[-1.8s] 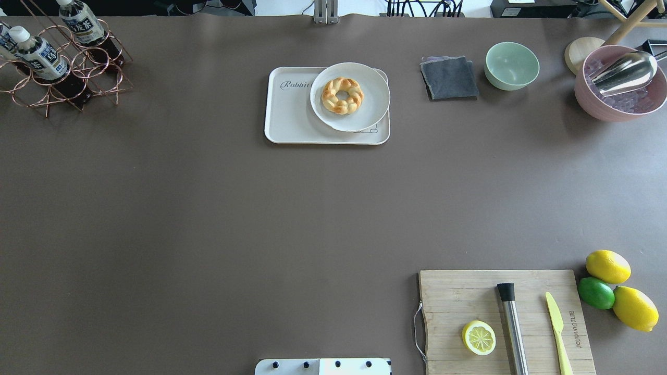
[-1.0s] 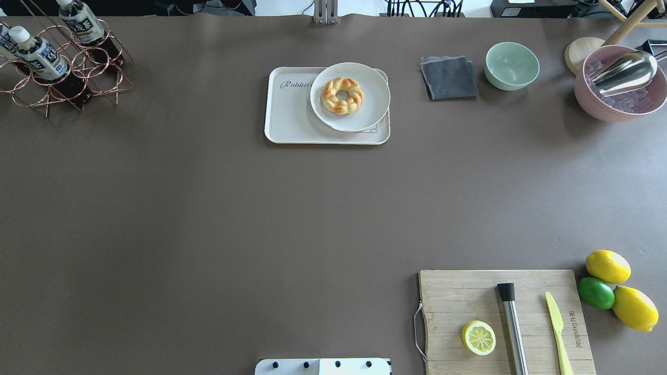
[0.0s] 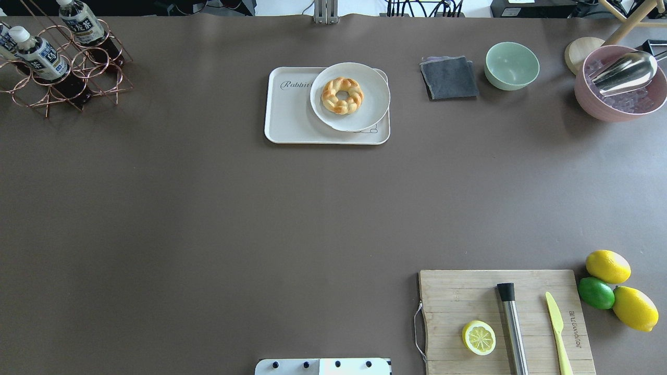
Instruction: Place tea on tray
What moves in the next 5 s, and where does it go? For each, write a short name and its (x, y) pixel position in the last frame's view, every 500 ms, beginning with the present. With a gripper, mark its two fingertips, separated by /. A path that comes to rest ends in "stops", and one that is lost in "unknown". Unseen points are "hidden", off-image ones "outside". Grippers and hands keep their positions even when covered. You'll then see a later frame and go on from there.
dark tea bottle with white cap: (53, 69) (53, 69) (53, 69) (53, 69) (53, 69) (53, 69) (53, 69) (53, 69) (53, 69) (52, 68) (42, 59)
robot's left gripper: outside outside outside outside outside/(6, 53) outside/(41, 48) (10, 42)/(54, 47) outside/(44, 43) outside/(35, 40) (4, 35)/(29, 39) (11, 35)/(28, 37)

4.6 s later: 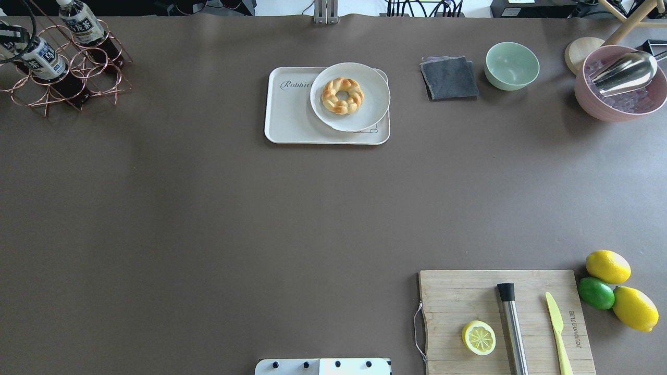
dark tea bottle with white cap: (52, 68) (40, 58) (28, 48) (16, 38) (2, 30) (22, 33) (97, 59) (179, 91) (254, 124) (298, 147) (314, 162)
robot's left gripper: (8, 36)/(27, 38) (12, 35)/(28, 37) (4, 22)/(21, 23) outside outside outside (43, 14)/(62, 11) (143, 57)/(163, 55) (231, 101)/(250, 99) (285, 132)/(303, 129) (309, 154)/(326, 151)

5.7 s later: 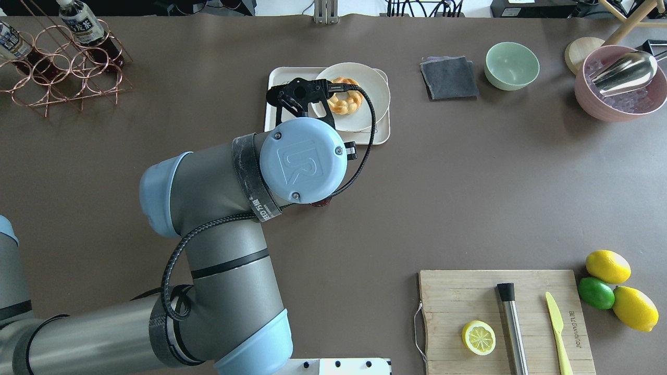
robot's left gripper: (304, 161)/(321, 159) (303, 165)/(320, 163) (297, 166)/(322, 163) (280, 157)/(329, 155) (224, 120)/(275, 124) (149, 96)/(200, 109) (90, 95)/(141, 105) (8, 80)/(64, 91) outside outside outside
robot's right gripper: outside outside outside outside outside outside (666, 101)/outside (602, 95)/(646, 106) (527, 95)/(574, 105) (441, 113)/(489, 124) (357, 150)/(408, 163)

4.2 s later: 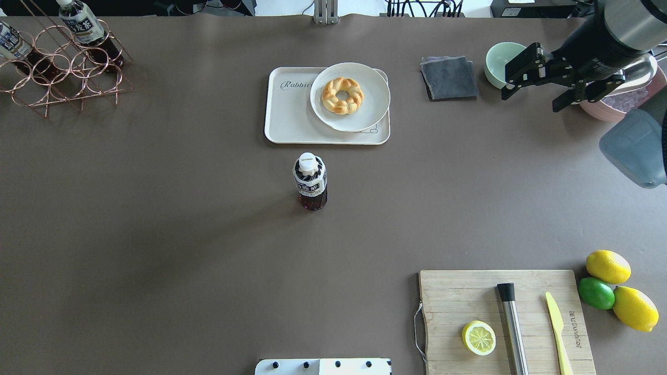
dark tea bottle with white cap: (311, 182) (311, 182) (311, 182) (311, 182) (311, 182) (311, 182) (311, 182) (311, 179) (311, 171) hidden (289, 86)
robot's right gripper: (500, 98)/(546, 108) (410, 124)/(459, 137) (340, 159)/(393, 172) (305, 167)/(357, 179) (271, 152)/(322, 159) (281, 151)/(330, 153) (283, 161)/(330, 162) (288, 163)/(324, 164) (301, 152)/(317, 153) (296, 109)/(313, 110) (276, 63)/(293, 64)

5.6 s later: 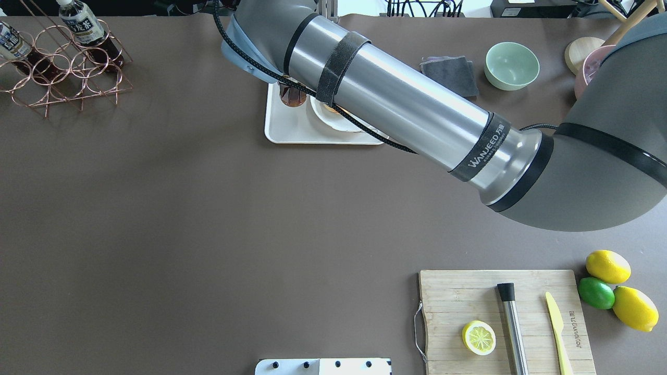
robot's right gripper: (272, 41)/(288, 41) (272, 49)/(287, 49) (271, 54)/(287, 54) (270, 54)/(286, 53) (257, 47)/(299, 47) (255, 24)/(302, 25) (288, 8)/(345, 4) (448, 14)/outside (609, 51)/(663, 34) outside outside

